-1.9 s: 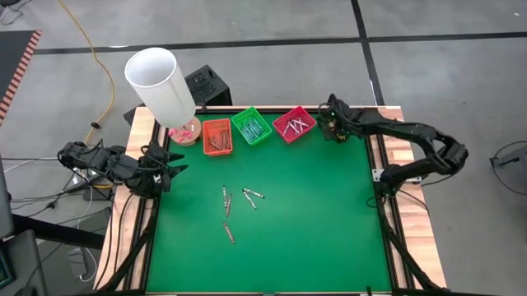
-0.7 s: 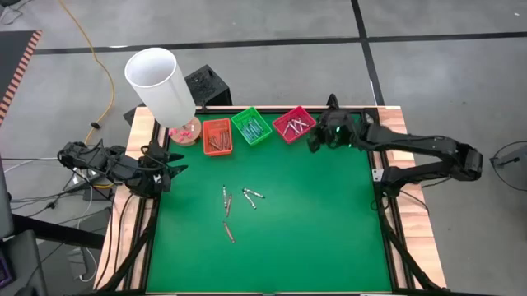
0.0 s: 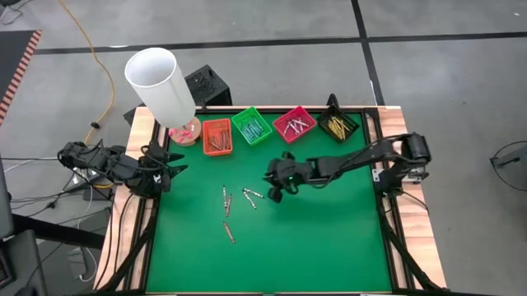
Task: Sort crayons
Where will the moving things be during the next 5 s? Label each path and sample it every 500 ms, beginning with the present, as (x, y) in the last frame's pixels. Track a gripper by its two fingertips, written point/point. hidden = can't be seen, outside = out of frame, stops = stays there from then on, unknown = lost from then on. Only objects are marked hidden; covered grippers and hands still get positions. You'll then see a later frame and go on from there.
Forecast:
white crayon: (254, 193) (254, 193) hidden (254, 193) (254, 193) (255, 181) (258, 157) (263, 134) hidden (289, 131) (288, 133)
robot's right gripper: (263, 179)/(264, 175) (254, 192)/(255, 186) (254, 197)/(256, 189) (257, 197)/(259, 189) (259, 195)/(260, 191) (260, 189)/(260, 189) (258, 155)/(258, 155) (273, 129)/(273, 129) (294, 124)/(294, 124) (297, 129)/(298, 125) (272, 142)/(274, 138)

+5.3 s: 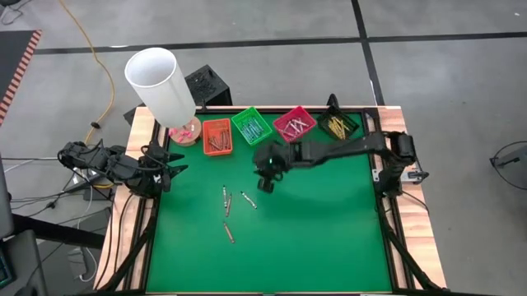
white crayon: (249, 200) (249, 200) (249, 200) (249, 200) (249, 200) (249, 199) (249, 198) (249, 197) (258, 177) hidden (286, 129)
robot's right gripper: (255, 171)/(256, 166) (250, 185)/(252, 181) (247, 190)/(250, 184) (246, 198)/(249, 191) (247, 203)/(251, 196) (249, 204)/(252, 198) (252, 201)/(252, 200) (250, 195)/(250, 195) (268, 161)/(268, 161) (282, 138)/(282, 138) (290, 125)/(290, 125)

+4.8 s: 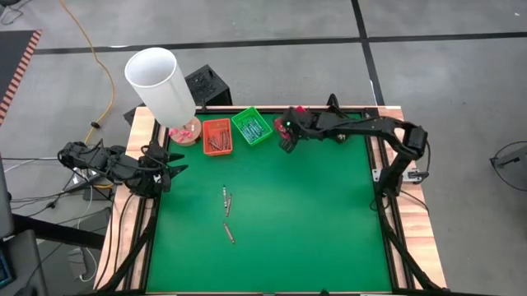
robot's right gripper: (289, 130)/(289, 130) (292, 121)/(292, 121) (292, 129)/(293, 129) (290, 128)/(292, 125) (260, 148)/(261, 144) (237, 176)/(239, 172) (223, 189)/(225, 185) (223, 193)/(227, 186) (222, 190)/(227, 184) (224, 193)/(228, 187) (231, 195)/(234, 190)

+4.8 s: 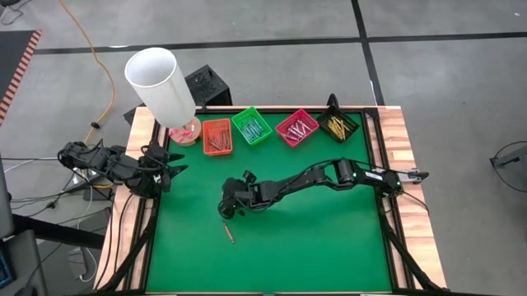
brown crayon: hidden (267, 211) (299, 219) (331, 227) (358, 231) (373, 234) (380, 235) stops
robot's right gripper: (228, 194)/(232, 188) (233, 194)/(234, 192) (232, 192)/(232, 192) (243, 173)/(243, 173) (266, 150)/(266, 150) (285, 133)/(285, 133) (293, 119)/(293, 119) (293, 124)/(293, 123) (291, 125)/(292, 124) (289, 124)/(291, 123) (302, 151)/(304, 150)

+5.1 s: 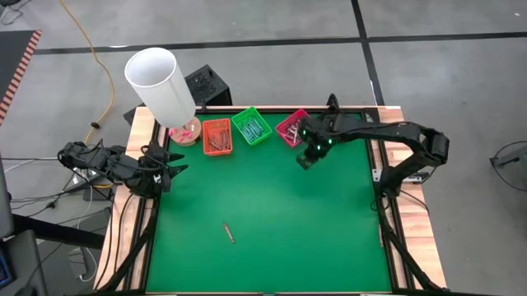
robot's right gripper: (305, 161)/(307, 159) (318, 196)/(321, 194) (335, 210)/(338, 208) (361, 225)/(365, 223) (378, 239)/(378, 239) (381, 246)/(381, 246) (387, 247)/(387, 247) (381, 247)/(381, 247) (357, 241)/(357, 241) (357, 240)/(360, 238) (363, 239)/(368, 236)

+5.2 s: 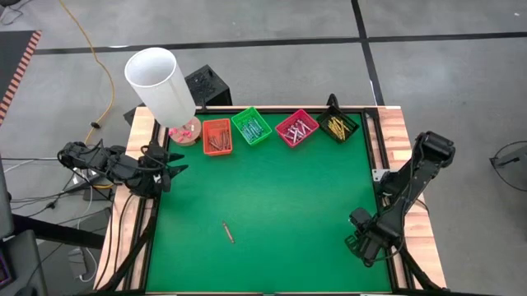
brown crayon: hidden hidden hidden hidden hidden (258, 169) (244, 160) (222, 145) (218, 143) stops
robot's right gripper: (364, 237)/(369, 233) (366, 238)/(371, 235) (364, 243)/(368, 241) (354, 242)/(354, 242) (310, 215)/(310, 215) (268, 180)/(268, 180) (233, 160)/(233, 160) (213, 142)/(213, 141) (220, 136)/(220, 136) (218, 139)/(221, 135) (219, 175)/(222, 170)

